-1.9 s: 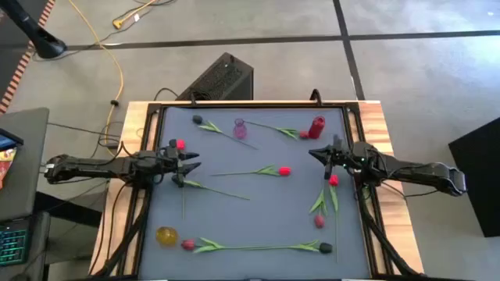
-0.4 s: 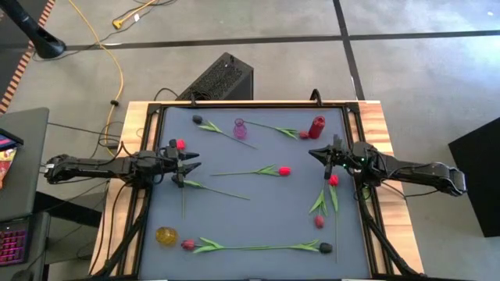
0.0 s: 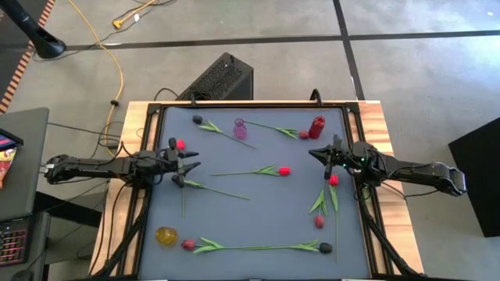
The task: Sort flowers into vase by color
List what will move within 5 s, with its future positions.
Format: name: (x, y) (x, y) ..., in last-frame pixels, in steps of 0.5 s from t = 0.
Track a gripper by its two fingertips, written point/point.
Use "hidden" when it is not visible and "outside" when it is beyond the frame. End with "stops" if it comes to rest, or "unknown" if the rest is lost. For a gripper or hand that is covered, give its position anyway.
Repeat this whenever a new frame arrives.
red tulip: (335, 212) (335, 212) (335, 212) (335, 212) (335, 212) (335, 212) (335, 212) (335, 212) (335, 210) (333, 193) (318, 146)
robot's left gripper: (199, 156)/(201, 164) (200, 157)/(201, 165) (199, 154)/(201, 159) (199, 144)/(202, 151) (211, 138)/(213, 148) (220, 138)/(223, 152) stops
robot's right gripper: (309, 152)/(309, 151) (309, 152)/(309, 151) (309, 149)/(309, 148) (310, 147)/(311, 146) (308, 169)/(311, 166) (326, 202)/(334, 198) (334, 212)/(344, 210) (332, 208)/(341, 206) (334, 207)/(334, 207) (333, 190)/(334, 190) (320, 136)/(321, 136)

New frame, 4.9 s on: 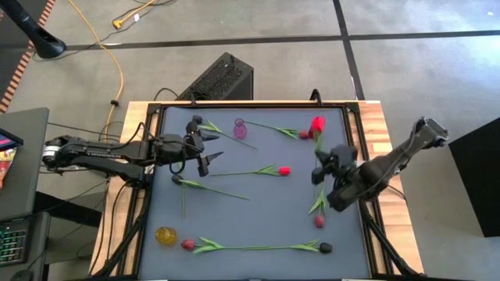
red tulip: (317, 152) (321, 122) (326, 91) (333, 88) (337, 86) (332, 90) (330, 102) stops
robot's left gripper: (219, 138)/(223, 152) (219, 138)/(223, 152) (220, 136)/(224, 150) (219, 137)/(223, 151) (219, 138)/(223, 152) (219, 138)/(223, 152) (218, 139)/(222, 153) (218, 139)/(222, 153) (222, 146)/(225, 159) (240, 163)/(240, 176) (254, 167)/(254, 179)
robot's right gripper: (316, 149)/(317, 148) (346, 101)/(346, 101) (324, 95)/(324, 95) (333, 86)/(334, 86) (335, 86)/(336, 86) (328, 91)/(329, 90) (326, 103)/(333, 100) (321, 122)/(330, 117) (318, 142)/(325, 136) (308, 173)/(313, 165) (307, 181)/(312, 171)

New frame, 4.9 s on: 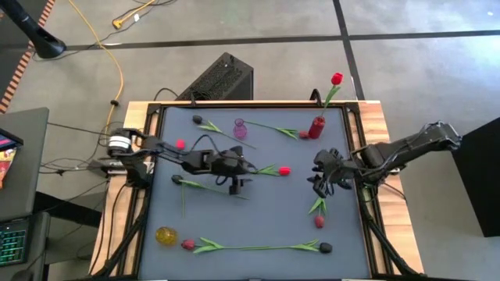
red tulip: (255, 172) (255, 172) (256, 169) (258, 164) (261, 158) (258, 151) stops
robot's left gripper: (253, 168)/(252, 180) (252, 169)/(252, 179) (251, 173)/(251, 173) (256, 168)/(256, 168) (256, 162)/(256, 162) (255, 153)/(255, 153) (255, 157)/(255, 157) (255, 157)/(255, 157) (255, 157)/(255, 157) (255, 156)/(255, 156) (256, 153)/(256, 155)
robot's right gripper: (307, 180)/(312, 171) (306, 181)/(311, 171) (306, 179)/(311, 169) (305, 180)/(310, 170) (305, 180)/(310, 170) (276, 180)/(279, 167) (265, 171)/(266, 158) (262, 163)/(264, 150) (254, 160)/(257, 148) (254, 157)/(256, 147) (256, 152)/(256, 150)

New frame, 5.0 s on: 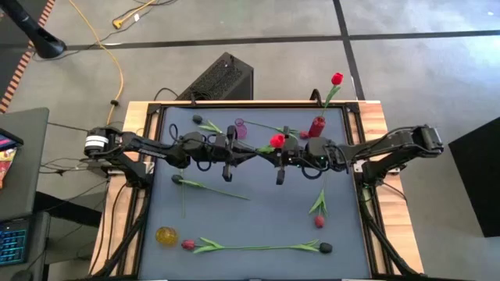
red tulip: (259, 152) (293, 125) (321, 103) (333, 94) (332, 95) (331, 99) (329, 104) (326, 108) (323, 113) (320, 117) (320, 117)
robot's left gripper: (256, 153)/(256, 155) (245, 140)/(247, 152) (242, 142)/(245, 154) (242, 142)/(244, 154) (242, 142)/(244, 154) (242, 142)/(244, 154) (242, 144)/(244, 155) (242, 144)/(244, 155) (242, 144)/(244, 155) (242, 148)/(243, 160) (231, 172)/(230, 183)
robot's right gripper: (256, 152)/(256, 150) (288, 131)/(289, 130) (319, 103)/(320, 102) (331, 95)/(333, 94) (330, 97)/(331, 96) (328, 98)/(329, 98) (326, 104)/(330, 102) (324, 117)/(334, 111) (327, 127)/(337, 121) (326, 135)/(335, 129) (319, 162)/(326, 153)

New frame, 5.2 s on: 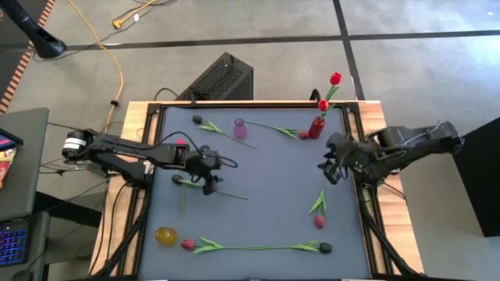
red tulip: (182, 175) (182, 175) (182, 175) (182, 174) (188, 164) (201, 142) (206, 127) (221, 153) (225, 152) stops
black tulip: (205, 187) (205, 187) (205, 187) (205, 187) (206, 186) (217, 185) (223, 190) stops
robot's left gripper: (219, 169)/(222, 180) (188, 155)/(196, 160) (178, 159)/(187, 161) (180, 158)/(187, 159) (188, 153)/(188, 153) (211, 130)/(211, 130) (208, 119)/(208, 119) (222, 149)/(222, 149) (226, 150)/(226, 150) (229, 146)/(229, 146) (229, 145)/(229, 145)
robot's right gripper: (317, 167)/(324, 158) (306, 179)/(312, 167) (304, 182)/(308, 168) (303, 182)/(307, 168) (303, 184)/(308, 171) (303, 185)/(308, 172) (282, 182)/(285, 167) (248, 174)/(250, 159) (235, 172)/(236, 158) (230, 167)/(231, 153) (230, 160)/(230, 154)

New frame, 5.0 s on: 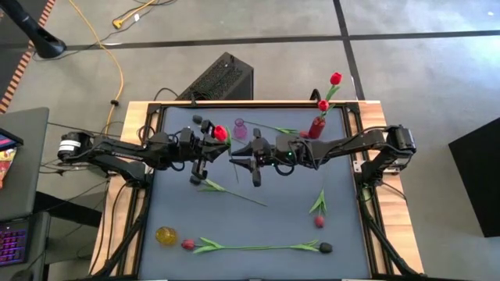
red tulip: (229, 151) (231, 151) (269, 135) (304, 119) (329, 107) (354, 96) (355, 88) (347, 87) (344, 89) (342, 91) (340, 94)
robot's right gripper: (230, 160)/(230, 154) (232, 157)/(232, 157) (259, 146)/(259, 146) (305, 121)/(305, 121) (338, 112)/(338, 112) (350, 102)/(350, 102) (346, 94)/(346, 94) (340, 94)/(340, 94) (339, 95)/(339, 95) (337, 97)/(338, 97) (337, 99)/(337, 99)

